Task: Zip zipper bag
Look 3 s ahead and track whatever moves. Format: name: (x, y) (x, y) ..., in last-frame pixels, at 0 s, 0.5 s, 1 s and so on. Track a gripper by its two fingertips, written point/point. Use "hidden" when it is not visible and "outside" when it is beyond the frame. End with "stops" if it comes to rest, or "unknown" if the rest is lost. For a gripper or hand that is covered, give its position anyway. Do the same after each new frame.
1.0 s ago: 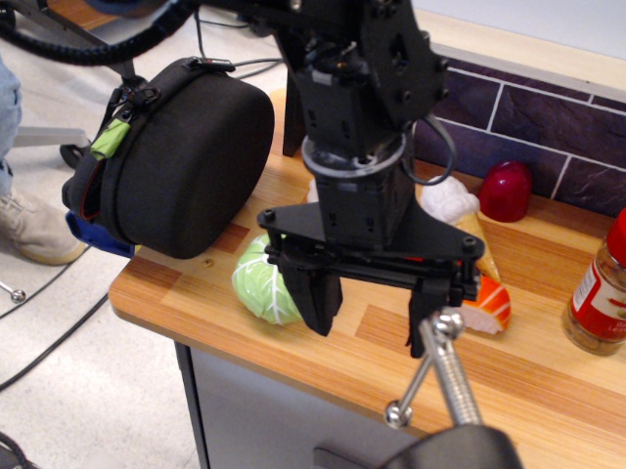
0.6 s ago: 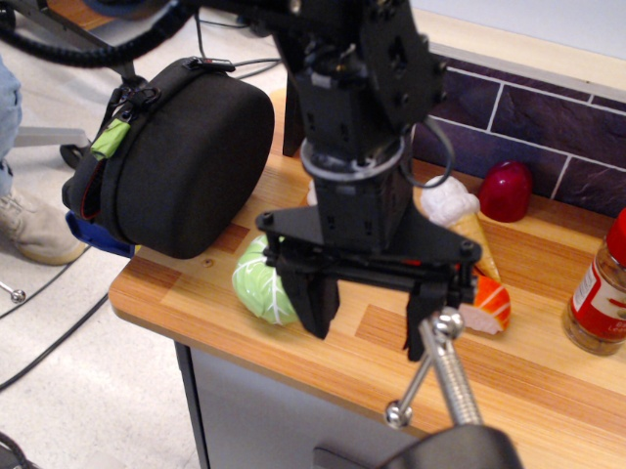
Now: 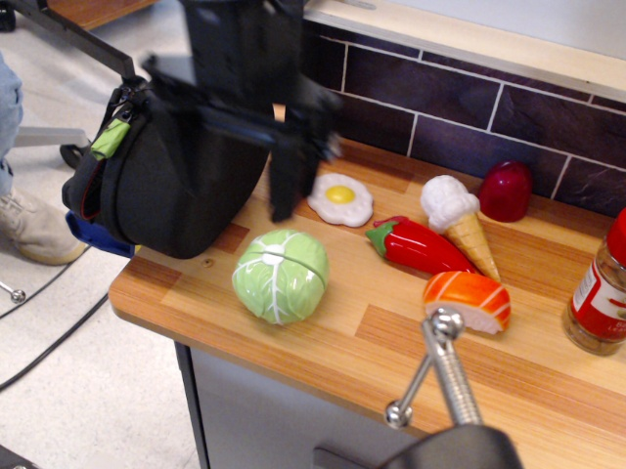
green zipper pull tab: (111, 139) (111, 139) (111, 139) (111, 139) (110, 139) (101, 146) (93, 152)
black robot gripper: (190, 193)/(280, 220) (101, 133)/(169, 163) (51, 111)/(108, 145) (68, 132)/(124, 164) (87, 141)/(136, 169) (86, 150)/(115, 167) (80, 156)/(98, 168)

